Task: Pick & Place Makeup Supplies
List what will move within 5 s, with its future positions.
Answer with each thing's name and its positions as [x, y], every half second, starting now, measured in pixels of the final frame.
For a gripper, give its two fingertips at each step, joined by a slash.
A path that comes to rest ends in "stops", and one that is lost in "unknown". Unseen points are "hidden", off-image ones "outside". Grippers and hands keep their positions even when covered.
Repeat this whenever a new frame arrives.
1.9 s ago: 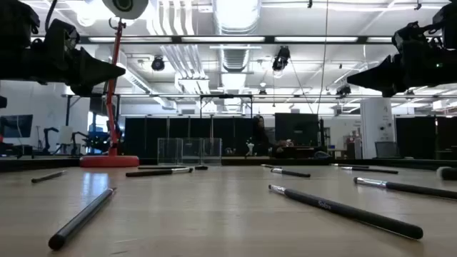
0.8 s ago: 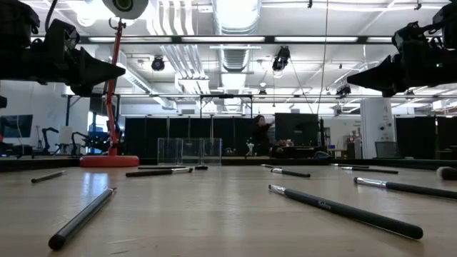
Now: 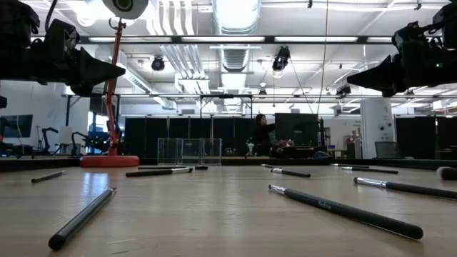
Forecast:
thin black makeup brush: [369, 170] [369, 170] [369, 170] [369, 170] [369, 170] [369, 170] [369, 170] [369, 170] [376, 168] [358, 149] [341, 130]
robot's right gripper: [348, 81]/[348, 81] [348, 81]/[348, 81] [349, 56]/[349, 56] [340, 100]/[340, 100] [344, 139]/[344, 139] [349, 155]/[354, 156] [340, 165]/[346, 166] [339, 172]/[343, 172] [338, 165]/[338, 165] [325, 136]/[325, 136] [310, 115]/[310, 115]

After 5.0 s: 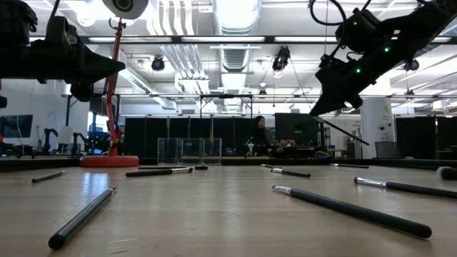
thin black makeup brush: [341, 130] [321, 119] [297, 94] [272, 69] [249, 54] [247, 44] [238, 48] [231, 46] [230, 51] [230, 55] [219, 74]
robot's left gripper: [125, 76]/[125, 76] [133, 61]/[133, 61] [175, 61]/[175, 61] [242, 38]/[242, 38] [244, 35]/[244, 27] [244, 31]/[244, 25] [240, 44]/[240, 39] [222, 41]/[222, 34] [224, 27]/[224, 19] [233, 25]/[234, 21] [218, 60]/[218, 60]
robot's right gripper: [310, 115]/[310, 115] [297, 92]/[297, 92] [297, 48]/[297, 48] [264, 26]/[264, 26] [233, 8]/[233, 8] [223, 5]/[223, 5] [223, 5]/[223, 6] [223, 6]/[223, 6] [223, 6]/[223, 6] [223, 5]/[223, 5] [232, 17]/[233, 22]

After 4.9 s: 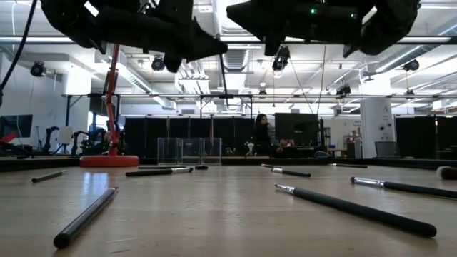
thin black makeup brush: [223, 71] [204, 89] [185, 108] [175, 123] [170, 134] [169, 138] [169, 140] [172, 143] stops
robot's left gripper: [224, 51]/[224, 51] [195, 86]/[196, 86] [180, 99]/[181, 99] [178, 109]/[179, 109] [174, 118]/[175, 119] [172, 124]/[173, 124] [174, 126]/[176, 126] [175, 124]/[177, 124] [193, 111]/[193, 111] [178, 130]/[178, 130] [182, 131]/[184, 131]
robot's right gripper: [227, 10]/[228, 14] [257, 40]/[257, 41] [264, 39]/[264, 39] [264, 38]/[264, 38] [264, 38]/[264, 38] [264, 38]/[264, 38] [264, 38]/[264, 38] [264, 38]/[264, 39] [267, 47]/[267, 47] [287, 80]/[287, 80] [292, 89]/[292, 89]

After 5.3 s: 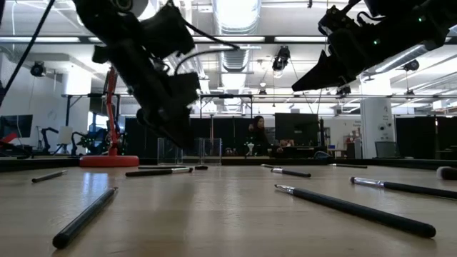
black makeup brush with long silver ferrule: [159, 172] [159, 164] [159, 157] [160, 147] [163, 129] [166, 111] [172, 108] [179, 114] [178, 126] [173, 136] [174, 144]
robot's left gripper: [186, 150]/[191, 150] [186, 165]/[192, 167] [185, 170]/[187, 171] [195, 126]/[196, 126] [177, 96]/[177, 96] [176, 85]/[176, 85] [173, 90]/[173, 90] [185, 97]/[185, 97] [185, 109]/[185, 109] [180, 123]/[181, 123] [181, 117]/[184, 117]
robot's right gripper: [292, 89]/[292, 89] [293, 90]/[293, 90] [292, 89]/[292, 89] [293, 89]/[293, 89] [290, 85]/[290, 85] stops

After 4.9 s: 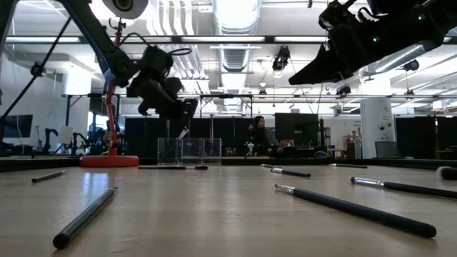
small-tipped black makeup brush: [49, 176] [49, 176] [49, 176] [49, 176] [49, 176] [49, 176] [46, 176] [36, 174] [42, 174] [42, 176] [64, 168]
robot's left gripper: [182, 119]/[184, 119] [176, 111]/[176, 111] [153, 118]/[153, 118] [92, 120]/[92, 120] [45, 150]/[53, 150] [58, 160]/[68, 159] [61, 168]/[70, 167] [70, 169]/[70, 169] [78, 169]/[79, 169] [84, 168]/[89, 167] [82, 171]/[82, 171]
robot's right gripper: [289, 83]/[289, 83] [291, 86]/[291, 86] [291, 86]/[291, 86] [294, 92]/[294, 92] [293, 91]/[293, 91] stops

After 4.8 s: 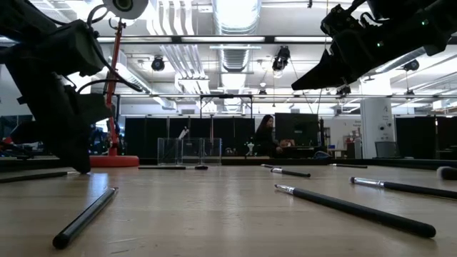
small-tipped black makeup brush: [43, 176] [95, 154] [151, 118] [168, 106] [173, 109] [176, 116] [174, 127] [171, 133] [173, 142] stops
robot's left gripper: [79, 173]/[81, 173] [115, 144]/[115, 144] [167, 90]/[167, 90] [175, 84]/[175, 84] [180, 85]/[180, 85] [182, 94]/[182, 94] [181, 103]/[181, 103] [177, 112]/[177, 112] [176, 114]/[177, 114] [177, 111]/[180, 112] [190, 93]/[190, 93]

